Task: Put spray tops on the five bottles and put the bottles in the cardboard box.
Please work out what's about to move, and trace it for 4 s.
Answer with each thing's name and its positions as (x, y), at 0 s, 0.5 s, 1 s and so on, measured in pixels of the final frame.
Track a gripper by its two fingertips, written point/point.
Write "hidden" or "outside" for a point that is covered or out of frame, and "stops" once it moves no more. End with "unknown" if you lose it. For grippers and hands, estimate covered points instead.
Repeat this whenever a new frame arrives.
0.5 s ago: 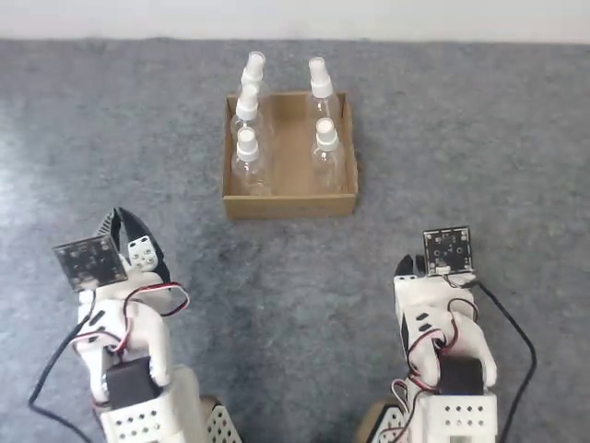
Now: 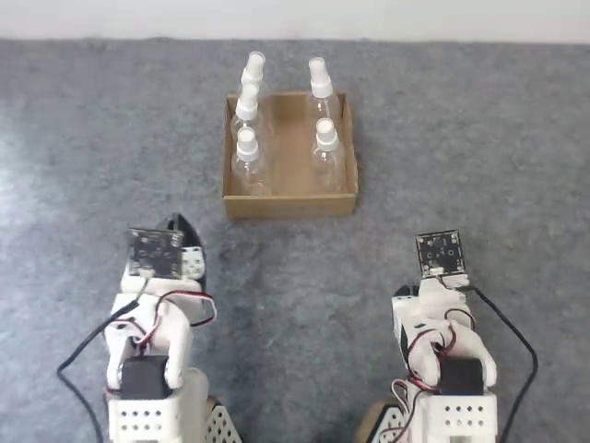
left gripper: (172, 216)/(178, 214) (205, 241)/(212, 241) (237, 266)/(245, 269) (222, 284)/(242, 291) (199, 281)/(229, 286) (183, 281)/(220, 279) (183, 281)/(200, 281) stops
right gripper: (407, 286)/(416, 285) (410, 294)/(419, 294) (414, 303)/(423, 303) stops

